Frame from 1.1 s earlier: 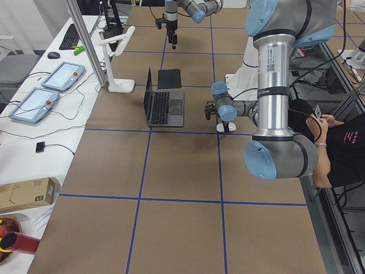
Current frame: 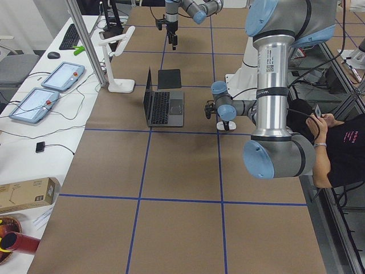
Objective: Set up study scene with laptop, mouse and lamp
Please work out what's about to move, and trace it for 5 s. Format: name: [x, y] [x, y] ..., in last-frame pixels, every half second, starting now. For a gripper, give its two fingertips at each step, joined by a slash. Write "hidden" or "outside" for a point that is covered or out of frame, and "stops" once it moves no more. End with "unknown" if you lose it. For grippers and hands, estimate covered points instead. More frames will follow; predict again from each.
white computer mouse: [226, 126] [221, 120] [217, 114] [210, 107] [198, 94] [189, 83] [182, 74] [178, 73] [174, 72] [171, 72] [169, 73]
robot's left gripper: [228, 130]/[227, 122] [228, 126]/[227, 119] [224, 123]/[224, 115] [211, 109]/[212, 102] [198, 97]/[200, 90] [188, 87]/[191, 80] [183, 78]/[185, 72] [179, 74]/[181, 69] [174, 75]/[176, 69] [171, 75]/[172, 69] [169, 77]/[170, 71]

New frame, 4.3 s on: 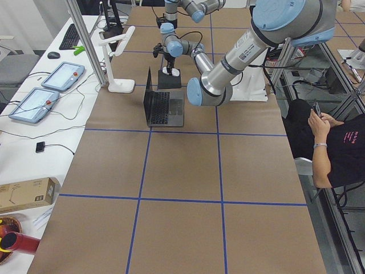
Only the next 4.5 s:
white computer mouse: [171, 71] [169, 73] [168, 74] [167, 76] [167, 78] stops
robot's left gripper: [171, 75]/[173, 69] [169, 76]/[171, 70] [168, 78]/[170, 72] [168, 79]/[169, 73] [167, 79]/[170, 71] [169, 79]/[172, 71] [178, 78]/[182, 69] [171, 89]/[177, 79] [155, 112]/[164, 101] [137, 157]/[147, 141]
robot's right gripper: [173, 46]/[171, 40] [173, 46]/[171, 40] [173, 46]/[171, 40] [173, 46]/[171, 40] [173, 46]/[171, 39] [173, 45]/[170, 39] [169, 41]/[167, 34] [164, 22]/[163, 16] [167, 11]/[167, 5] [173, 7]/[173, 1]

